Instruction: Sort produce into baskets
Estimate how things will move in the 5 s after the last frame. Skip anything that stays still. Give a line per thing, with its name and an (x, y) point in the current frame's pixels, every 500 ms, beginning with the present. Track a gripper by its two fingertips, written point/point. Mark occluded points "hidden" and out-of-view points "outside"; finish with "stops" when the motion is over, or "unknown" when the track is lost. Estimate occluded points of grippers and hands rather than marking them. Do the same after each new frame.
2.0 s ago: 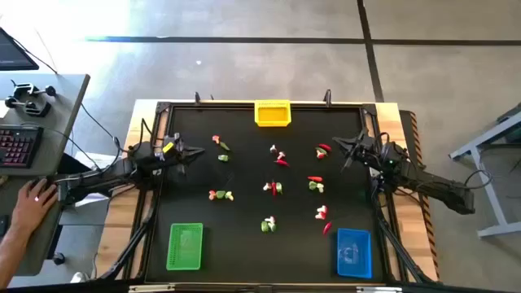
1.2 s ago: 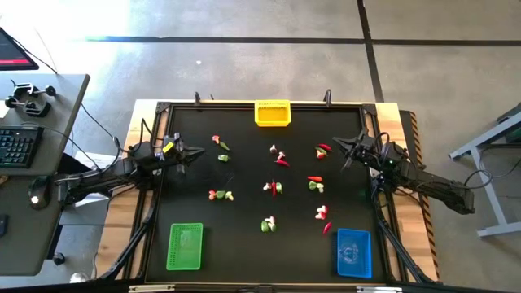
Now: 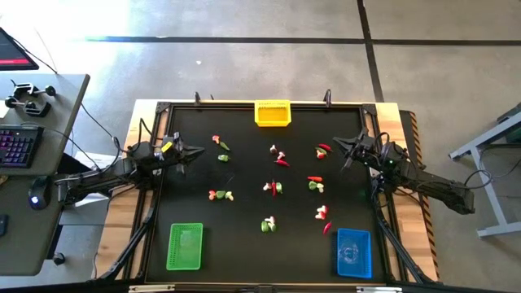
left gripper: (205, 148)/(204, 150) (203, 144)/(203, 146) (203, 147)/(203, 149) (203, 149)/(203, 151) (213, 152)/(212, 154) (222, 164)/(221, 166) (225, 174)/(220, 179) (224, 185)/(217, 191) (225, 190)/(217, 198) stops

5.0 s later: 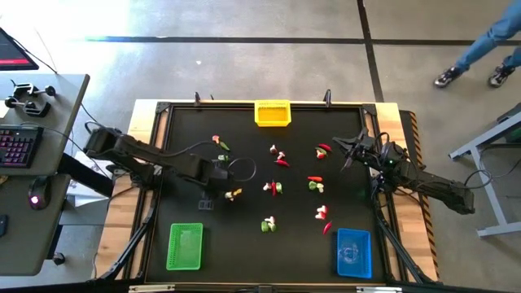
green bell pepper: (221, 194) hidden hidden hidden (186, 238) stops
pink-capped mushroom: (216, 139) (216, 139) (216, 139) (216, 139) (216, 139) (216, 139) (216, 139) (216, 139) (217, 138) (220, 133) (223, 129)
left gripper: (223, 192)/(217, 197) (211, 209)/(204, 214) (198, 227)/(191, 230) (191, 235)/(183, 238) (193, 229)/(183, 234) (204, 209)/(194, 215) (220, 178)/(213, 186) (226, 150)/(221, 159) (219, 134)/(217, 143) (221, 131)/(219, 138) (224, 127)/(222, 132)

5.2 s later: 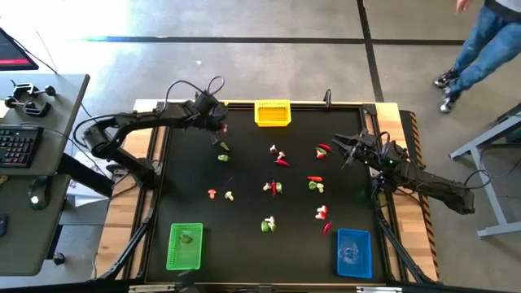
pink-capped mushroom: (224, 128) hidden (266, 110) (265, 110) (262, 111) (260, 112) (262, 117) stops
left gripper: (225, 126)/(223, 130) (254, 106)/(253, 110) (269, 103)/(268, 107) (269, 105)/(267, 110) (266, 107)/(264, 112) (262, 109)/(260, 115) (265, 108)/(264, 114) (259, 118)/(258, 121) (251, 129)/(251, 131) (252, 132)/(252, 133) (254, 132)/(254, 134)
right gripper: (335, 134)/(332, 140) (335, 134)/(332, 140) (336, 133)/(333, 139) (336, 132)/(333, 139) (336, 132)/(332, 139) (335, 133)/(331, 139) (333, 136)/(330, 141) (330, 140)/(328, 143) (328, 137)/(324, 142) (326, 136)/(319, 144) (325, 139)/(319, 149)

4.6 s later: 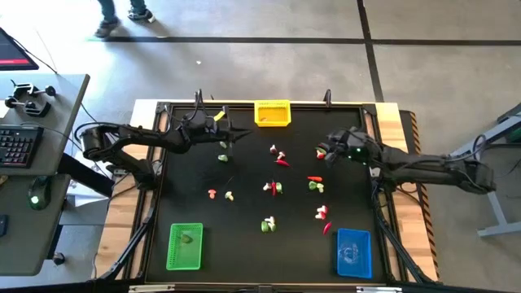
left gripper: (253, 130)/(253, 132) (254, 133)/(254, 134) (253, 135)/(253, 137) (253, 139)/(253, 141) (255, 144)/(255, 146) stops
right gripper: (326, 137)/(318, 146) (325, 140)/(319, 150) (324, 141)/(321, 149) (324, 138)/(322, 144) (328, 142)/(326, 147) (339, 194)/(341, 198) (343, 225)/(346, 230) (344, 232)/(346, 237) (344, 234)/(346, 239) (336, 230)/(342, 237) (321, 207)/(326, 215)

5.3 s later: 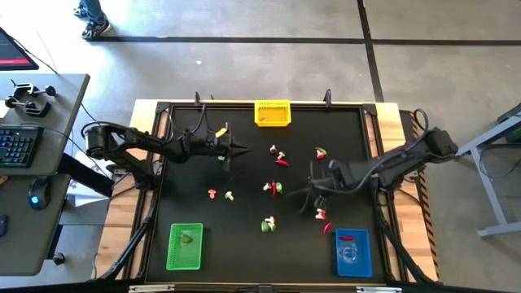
orange carrot: hidden hidden hidden (313, 177) hidden hidden hidden hidden (351, 249) stops
right gripper: (313, 181)/(315, 190) (313, 178)/(315, 186) (314, 176)/(315, 182) (320, 185)/(321, 191) (334, 212)/(336, 217) (345, 235)/(349, 240) (346, 239)/(350, 245) (346, 243)/(352, 250) (323, 193)/(326, 202) (292, 157)/(293, 167) (280, 151)/(281, 161)

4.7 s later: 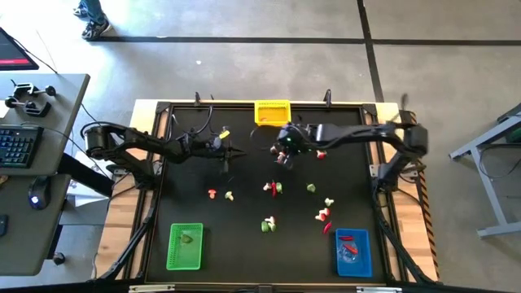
red-capped mushroom: (281, 155) (281, 155) (278, 148) (278, 130) (278, 115) (273, 118) stops
left gripper: (247, 152)/(247, 155) (247, 151)/(247, 153) (247, 151)/(247, 154) (247, 151)/(247, 153) (247, 150)/(247, 153) (239, 156)/(236, 160) (228, 155)/(224, 161) (225, 147)/(221, 155) (227, 146)/(223, 154) stops
right gripper: (280, 151)/(282, 161) (279, 151)/(280, 160) (277, 146)/(278, 152) (278, 128)/(278, 133) (278, 112)/(277, 118) (275, 117)/(274, 125) (271, 123)/(270, 133) (269, 131)/(268, 140) stops

